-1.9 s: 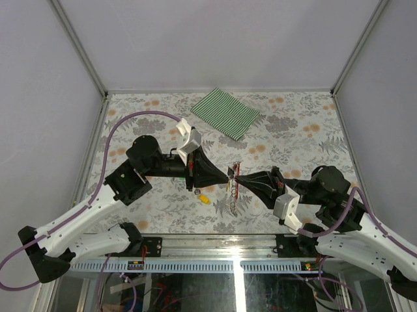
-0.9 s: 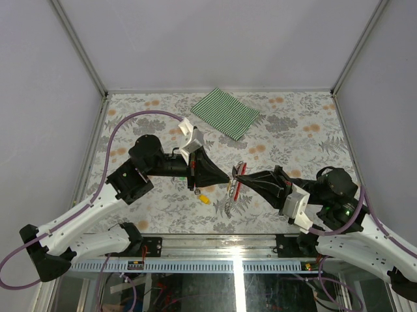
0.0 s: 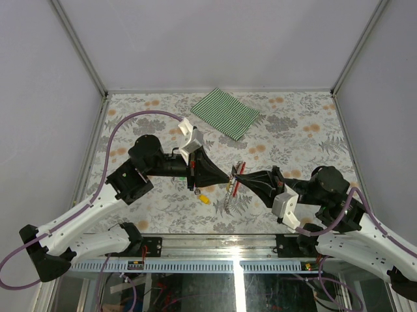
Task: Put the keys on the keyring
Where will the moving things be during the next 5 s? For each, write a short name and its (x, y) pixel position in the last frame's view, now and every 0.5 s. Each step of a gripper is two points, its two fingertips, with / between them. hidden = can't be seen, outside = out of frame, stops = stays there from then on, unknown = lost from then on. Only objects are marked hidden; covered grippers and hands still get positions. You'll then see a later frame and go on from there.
key with yellow tag: (229, 184) (228, 185) (227, 186) (226, 185) (226, 182) (227, 181) (225, 181) (223, 178) (220, 175) (217, 177) (218, 177)
robot's left gripper: (230, 179)/(230, 179) (229, 178)/(229, 179) (229, 178)/(229, 178) (229, 178)/(229, 178) (228, 178)/(228, 178) (228, 177)/(228, 177) (226, 176)/(226, 176) (224, 174)/(224, 174) (221, 171)/(221, 172) stops
robot's right gripper: (235, 177)/(235, 177) (234, 178)/(234, 178) (232, 177)/(232, 177) (233, 178)/(233, 178) (233, 179)/(233, 179) (234, 178)/(234, 178) (233, 173)/(233, 173) (234, 171)/(234, 171) (239, 164)/(239, 164) (239, 164)/(239, 164) (232, 171)/(232, 171)

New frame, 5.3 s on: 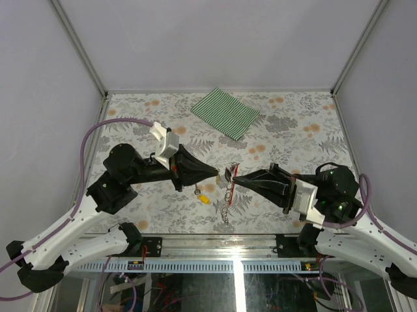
red-handled metal keyring holder: (229, 189) (236, 183) (239, 179) (241, 175) (237, 170) (238, 163) (237, 164) (235, 167) stops
key with yellow tag: (218, 177) (221, 178) (224, 177) (228, 175) (227, 170) (226, 166) (223, 160) (221, 157) (223, 158) (224, 162) (225, 164)
robot's left gripper: (219, 172)/(219, 172) (221, 172)/(221, 173) (225, 173)/(225, 173) (230, 170)/(230, 170) (228, 165)/(228, 165) (228, 160)/(228, 160) (225, 155)/(225, 155) (221, 150)/(221, 150) (224, 153)/(224, 153) (226, 157)/(226, 157) (226, 158)/(226, 158)
robot's right gripper: (232, 179)/(232, 179) (232, 180)/(232, 180) (237, 173)/(237, 173) (238, 168)/(238, 168) (235, 162)/(235, 162) (237, 153)/(237, 153) (237, 156)/(237, 156) (237, 160)/(237, 160) (235, 158)/(235, 158) stops

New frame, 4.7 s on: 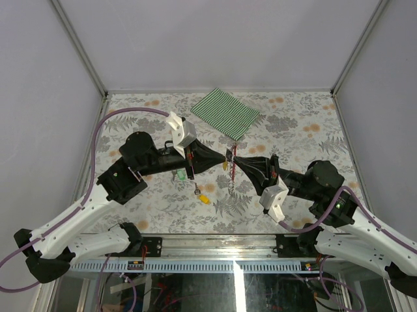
key with yellow tag: (225, 164) (225, 164) (224, 164) (225, 164) (225, 163) (224, 161) (225, 161) (224, 160) (219, 157) (214, 156) (205, 149)
robot's left gripper: (226, 158)/(226, 158) (226, 158)/(226, 158) (227, 158)/(227, 159) (227, 158)/(227, 158) (226, 156)/(226, 156) (226, 155)/(226, 156) (226, 155)/(226, 156) (226, 155)/(226, 156) (219, 152)/(219, 152) (212, 149)/(212, 149) (204, 144)/(204, 144)
robot's right gripper: (234, 158)/(234, 158) (233, 159)/(233, 159) (232, 157)/(232, 157) (231, 157)/(231, 157) (232, 158)/(232, 158) (233, 159)/(233, 159) (232, 156)/(232, 156) (232, 157)/(232, 157) (235, 161)/(235, 161) (228, 152)/(228, 152) (227, 142)/(227, 142)

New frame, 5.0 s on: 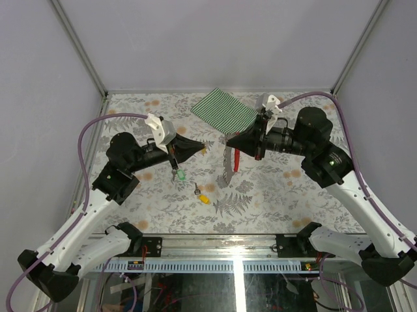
red-handled metal keyring holder: (231, 159) (221, 161) (222, 163) (223, 164) (222, 165) (222, 165) (222, 164) (223, 163) stops
key with yellow tag: (204, 149) (209, 152) (214, 153) (217, 153) stops
robot's left gripper: (204, 144)/(204, 144) (208, 146)/(208, 146) (214, 146)/(214, 146) (218, 148)/(218, 148) stops

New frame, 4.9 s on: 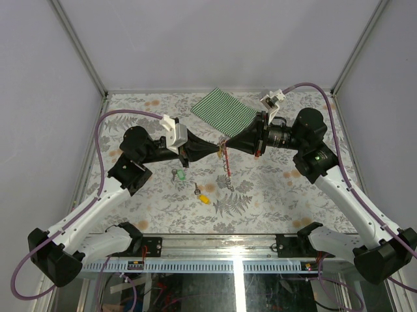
red-handled metal keyring holder: (225, 162) (226, 161) (226, 160) (229, 158) (231, 157) (233, 160) (234, 163) (235, 166) (235, 167) (234, 168) (229, 170)
key with yellow tag: (220, 153) (220, 154) (221, 154) (224, 148) (227, 142) (230, 146) (232, 150) (232, 153) (231, 156) (230, 159) (223, 161)
robot's left gripper: (220, 148)/(220, 148) (221, 149)/(221, 149) (223, 151)/(223, 151) (224, 147)/(224, 147) (226, 146)/(226, 150) (222, 141)/(223, 149) (230, 147)/(230, 156) (231, 146)/(231, 156) (235, 147)/(235, 155) (236, 152)/(236, 153) (227, 154)/(227, 154)
robot's right gripper: (227, 142)/(227, 142) (226, 142)/(226, 142) (227, 140)/(227, 140) (229, 137)/(229, 137) (234, 134)/(234, 134) (239, 139)/(239, 139) (240, 144)/(240, 144) (240, 148)/(240, 148) (239, 150)/(239, 150) (239, 150)/(239, 150) (247, 159)/(248, 152)

